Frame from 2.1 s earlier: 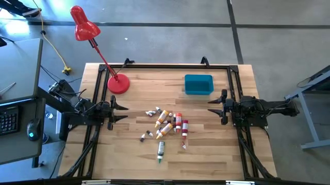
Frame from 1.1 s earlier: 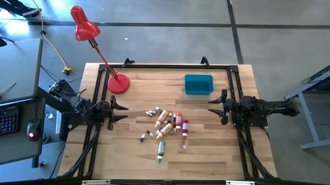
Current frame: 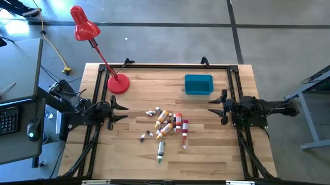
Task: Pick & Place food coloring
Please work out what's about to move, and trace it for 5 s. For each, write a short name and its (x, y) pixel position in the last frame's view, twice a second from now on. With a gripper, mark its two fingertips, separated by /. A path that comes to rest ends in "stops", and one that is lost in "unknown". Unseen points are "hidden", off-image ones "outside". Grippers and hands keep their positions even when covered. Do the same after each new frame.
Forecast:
robot's left gripper: (129, 110)/(128, 116) (128, 112)/(127, 119) (120, 90)/(122, 95) (124, 90)/(127, 97) (133, 104)/(135, 110) (140, 118)/(143, 123) (142, 115)/(144, 120) (142, 111)/(145, 116) stops
robot's right gripper: (208, 109)/(208, 103) (208, 109)/(208, 103) (208, 109)/(208, 103) (208, 109)/(208, 103) (208, 107)/(208, 101) (208, 106)/(209, 99) (211, 108)/(210, 100) (198, 100)/(200, 94) (197, 96)/(200, 91) (191, 105)/(191, 98) (186, 136)/(182, 131)

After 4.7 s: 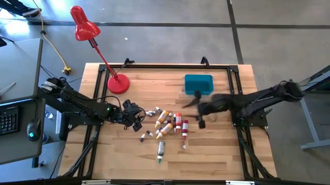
dark red food coloring bottle: (185, 129) (185, 129) (185, 129) hidden hidden hidden hidden hidden (209, 78) (201, 87) (202, 88)
robot's right gripper: (182, 117)/(181, 110) (187, 143)/(182, 139) (187, 135)/(183, 132) (189, 129)/(183, 128) (189, 127)/(184, 125) (186, 126)/(183, 124) (179, 121)/(177, 118) (188, 91)/(189, 87) (207, 75)/(209, 73) (204, 71)/(205, 70) (195, 73)/(198, 70)

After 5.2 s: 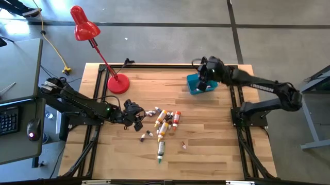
dark red food coloring bottle: (203, 88) (203, 87) (203, 87) (203, 89) (202, 91) (203, 93) (204, 96) (203, 93) (196, 88) (189, 81) (192, 72)
teal plastic bin: (202, 83) (202, 83) (202, 83) (201, 85) (201, 86) (202, 89) (202, 91) (203, 90) (199, 88) stops
robot's right gripper: (196, 73)/(198, 70) (198, 81)/(198, 77) (198, 80)/(198, 77) (198, 85)/(199, 80) (199, 93)/(199, 87) (194, 94)/(194, 88) (201, 99)/(201, 94) (202, 99)/(200, 95) (193, 92)/(192, 88) (184, 85)/(183, 81) (189, 72)/(190, 68)

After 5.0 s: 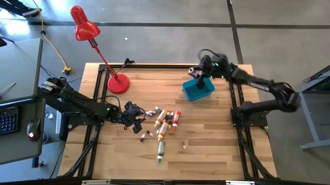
dark red food coloring bottle: (192, 72) (201, 81) (208, 82) (206, 80) (205, 77) (203, 75) stops
robot's right gripper: (189, 72)/(190, 68) (196, 79)/(200, 77) (205, 79)/(209, 78) (205, 75)/(209, 74) (199, 74)/(203, 72) (200, 72)/(204, 71) (199, 72)/(205, 70) (202, 67)/(207, 66) (188, 80)/(191, 76) (179, 127)/(177, 121) (175, 130)/(172, 124)

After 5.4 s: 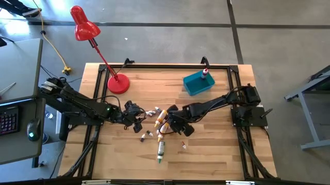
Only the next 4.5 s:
robot's right gripper: (176, 126)/(172, 121) (177, 126)/(173, 121) (177, 126)/(173, 121) (177, 127)/(174, 125) (177, 127)/(174, 124) (173, 107)/(172, 103) (193, 78)/(196, 74) (207, 73)/(210, 71) stops

